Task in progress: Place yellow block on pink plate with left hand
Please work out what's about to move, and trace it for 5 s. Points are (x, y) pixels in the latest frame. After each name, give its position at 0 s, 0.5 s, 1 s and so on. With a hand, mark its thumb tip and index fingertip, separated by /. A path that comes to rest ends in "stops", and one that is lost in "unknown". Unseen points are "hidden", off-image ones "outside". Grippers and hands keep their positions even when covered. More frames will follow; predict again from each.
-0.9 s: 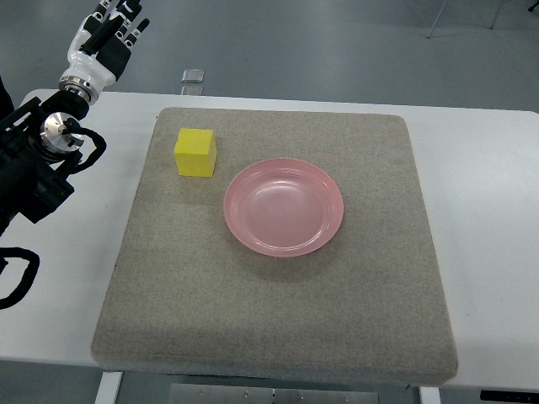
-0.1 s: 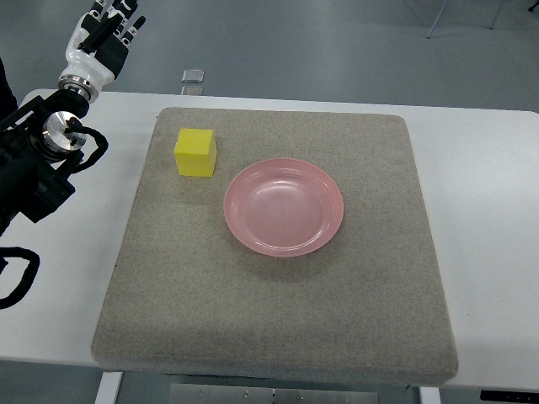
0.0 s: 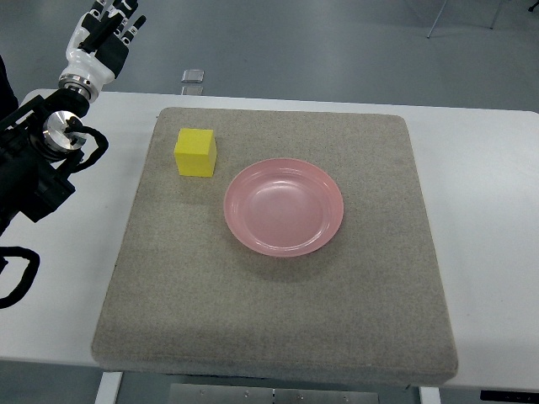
yellow block: (195, 152) (195, 152) (195, 152) (195, 152) (195, 152) (196, 153) (194, 152) (188, 150) (186, 147) (236, 144) (261, 181)
black and white robot hand: (134, 0)/(110, 0) (150, 2)/(123, 0) (202, 47)/(191, 6) (205, 102)/(221, 46) (184, 149)/(220, 99) (179, 171)/(221, 125) (182, 174)/(220, 135) (184, 166)/(210, 139) (187, 159)/(205, 141) (233, 158)/(256, 139) (254, 196)/(281, 180)

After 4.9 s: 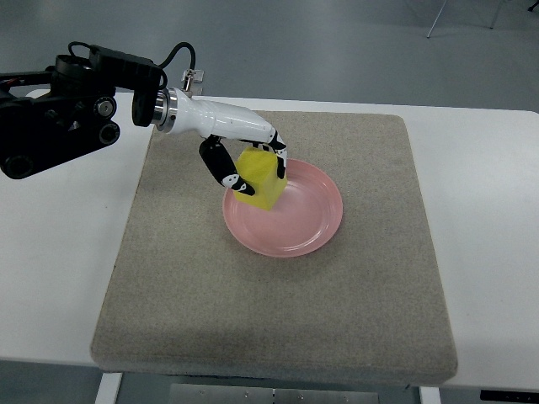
yellow block: (260, 178) (263, 191) (264, 199) stops
black and white robot hand: (253, 194)/(280, 178) (258, 205)/(283, 190) (260, 212)/(284, 199) (255, 214)/(294, 191) (237, 201)/(293, 158) (207, 165)/(252, 114) (178, 129)/(212, 70) (183, 104)/(187, 39) (194, 70)/(164, 29) (184, 54)/(157, 29) (180, 44)/(155, 22)

